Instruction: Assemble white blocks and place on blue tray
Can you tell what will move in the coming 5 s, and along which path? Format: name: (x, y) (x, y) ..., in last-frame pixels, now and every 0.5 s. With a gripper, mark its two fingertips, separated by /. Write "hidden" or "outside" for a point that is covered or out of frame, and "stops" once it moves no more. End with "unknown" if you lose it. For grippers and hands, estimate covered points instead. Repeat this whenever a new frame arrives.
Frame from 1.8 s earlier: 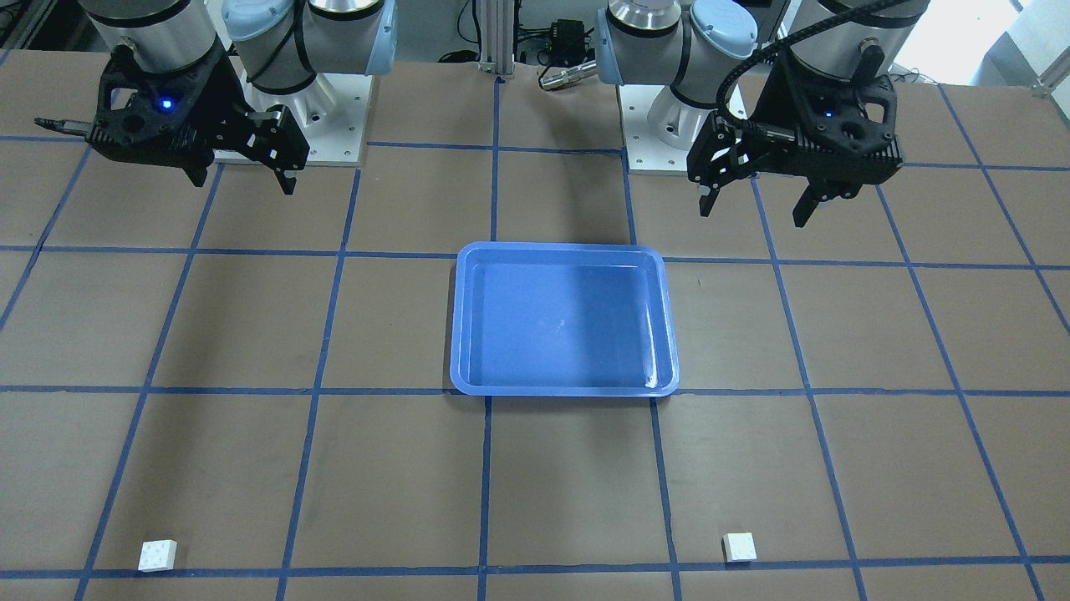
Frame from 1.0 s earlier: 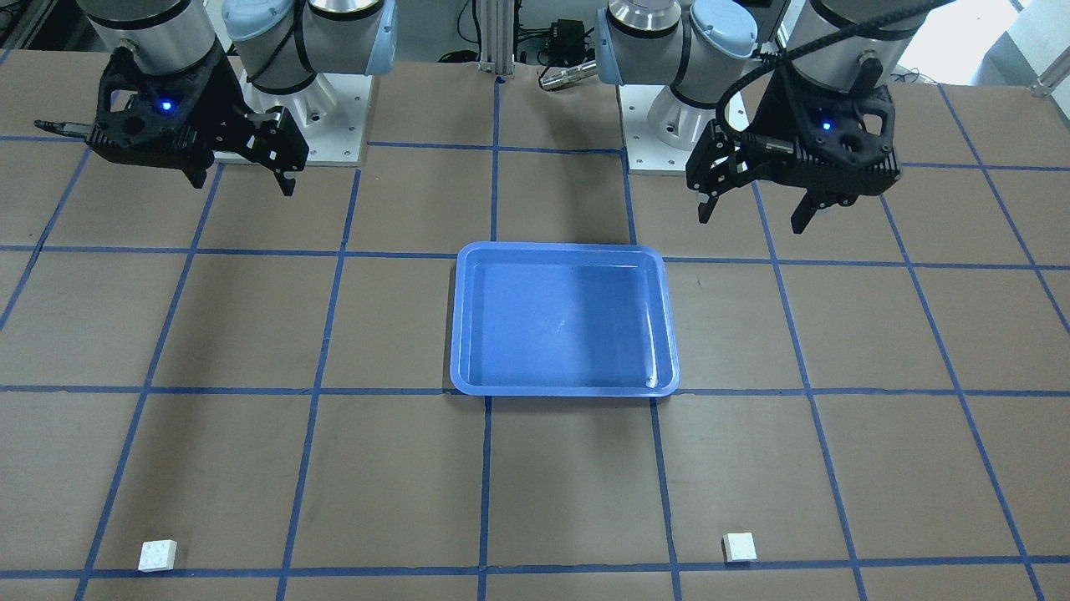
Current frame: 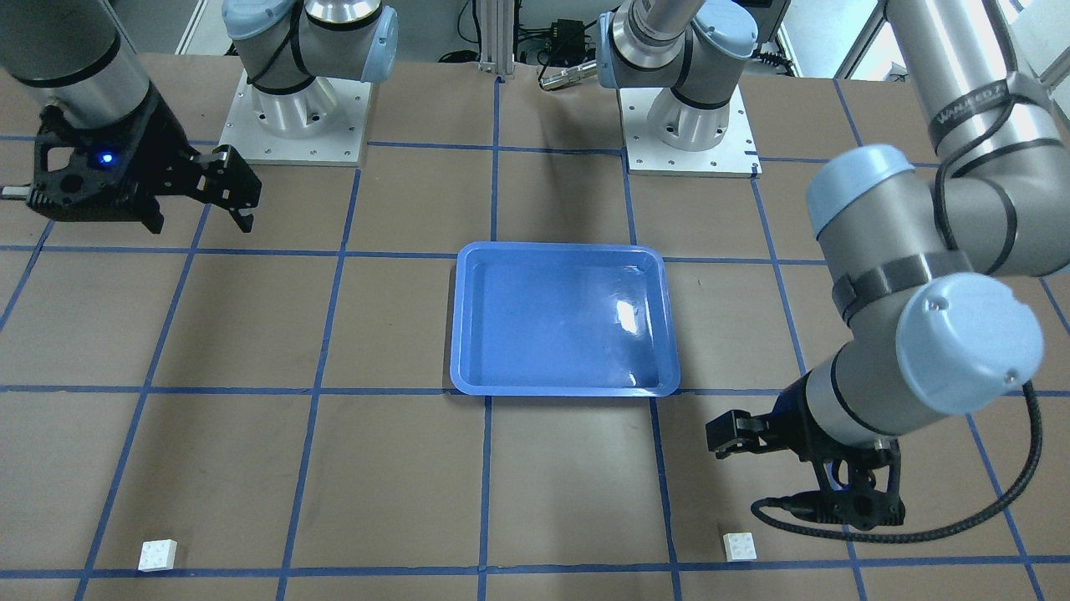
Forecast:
white block: (739, 546) (739, 546) (739, 546) (739, 546) (739, 546) (739, 546) (739, 546) (737, 541) (726, 517) (715, 493) (678, 445)
robot's left gripper: (795, 451)/(719, 448) (784, 505)/(715, 501) (767, 525)/(703, 522) (763, 534)/(704, 531) (752, 545)/(721, 544) (749, 546)/(724, 545) (752, 546)/(727, 545) (754, 543)/(729, 542) (751, 530)/(726, 529) (729, 492)/(704, 492) (695, 445)/(670, 445)
robot's right gripper: (244, 228)/(162, 230) (163, 318)/(78, 347) (123, 385)/(48, 442) (105, 434)/(51, 506) (96, 470)/(57, 543) (102, 505)/(71, 577) (120, 513)/(95, 584) (134, 513)/(113, 586) (146, 515)/(130, 586) (156, 521)/(144, 585) (159, 525)/(150, 580)

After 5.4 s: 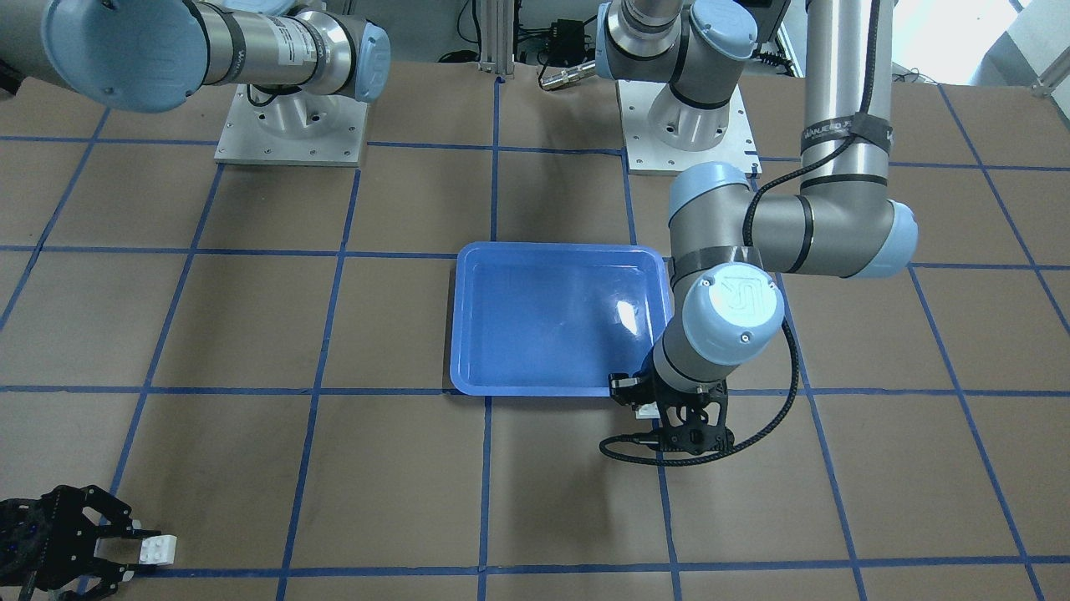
white block: (157, 549) (153, 523) (162, 488) (199, 432) (237, 376) (295, 322) (355, 312) (408, 310) (451, 309) (482, 312) (500, 318)
white block: (647, 406) hidden hidden hidden hidden hidden hidden (578, 311) stops
robot's left gripper: (659, 402)/(635, 403) (616, 335)/(593, 336) (595, 321)/(574, 321) (579, 315)/(558, 315) (577, 309)/(557, 309) (586, 308)/(552, 309) (607, 313)/(564, 315) (633, 314)/(596, 311) (620, 310)/(618, 309) (607, 309)/(606, 309) (595, 310)/(595, 310)
robot's right gripper: (157, 536)/(152, 568) (159, 522)/(154, 551) (150, 474)/(143, 505) (178, 408)/(170, 439) (245, 355)/(231, 383) (298, 305)/(285, 330) (369, 302)/(361, 325) (410, 292)/(406, 313) (449, 290)/(448, 311) (488, 305)/(487, 325) (506, 310)/(505, 330)

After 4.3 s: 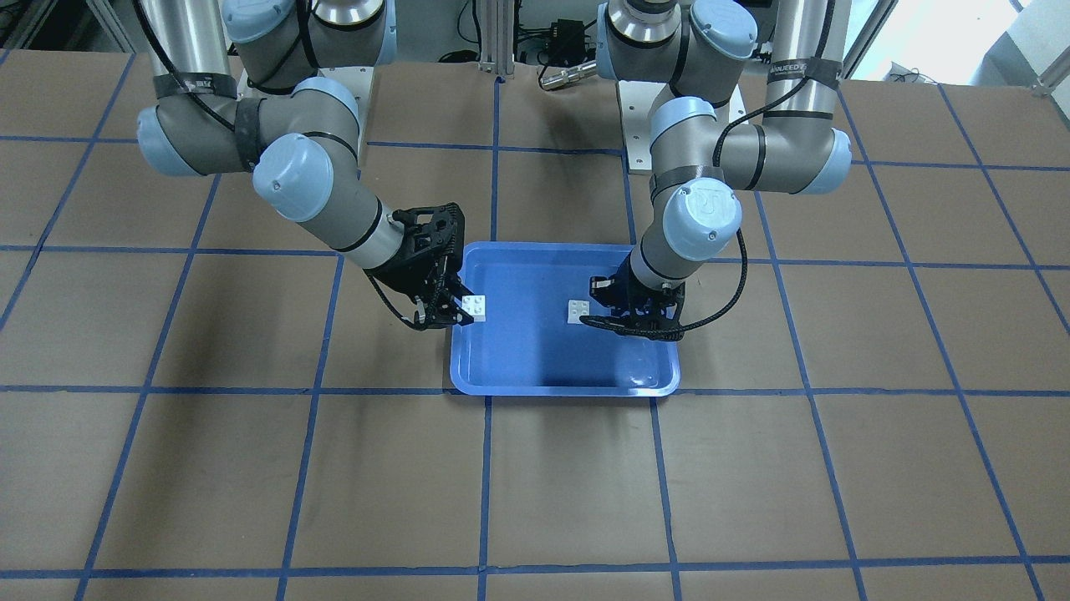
white block: (473, 309) (491, 315) (510, 321) (526, 326) (535, 327) (544, 329) (553, 321) (557, 316) stops
robot's left gripper: (614, 310)/(614, 310) (596, 308)/(596, 308) stops
robot's right gripper: (470, 299)/(469, 319) (502, 306)/(501, 326) (513, 311)/(512, 330) (522, 317)/(521, 336) (532, 321)/(532, 340) (541, 319)/(540, 338) (550, 311)/(549, 330) (550, 308)/(549, 327) (550, 303)/(548, 322) (554, 299)/(552, 318) (555, 293)/(552, 321)

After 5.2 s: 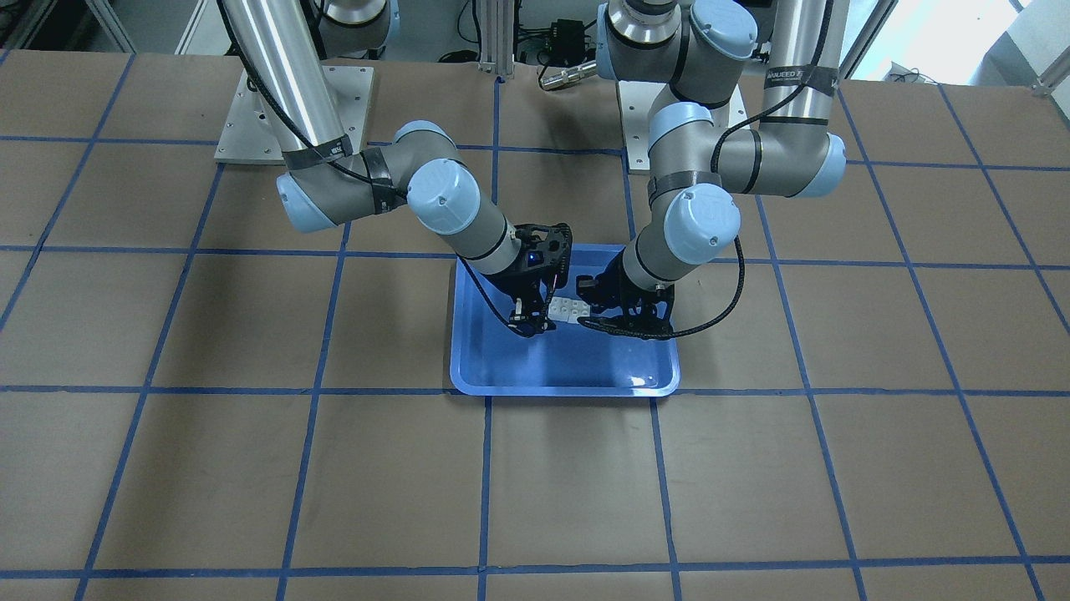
robot's left gripper: (595, 307)/(595, 307) (595, 307)/(594, 307) (594, 307)/(594, 307) (595, 309)/(595, 309) (617, 321)/(614, 320) (681, 322)/(636, 317) (749, 284)/(672, 278) (778, 235)/(695, 230) stops
robot's right gripper: (556, 287)/(551, 325) (551, 283)/(535, 332) (519, 287)/(480, 331) (414, 303)/(352, 334) (315, 272)/(238, 278) (271, 221)/(190, 210) (279, 207)/(200, 195) (283, 201)/(204, 189) stops

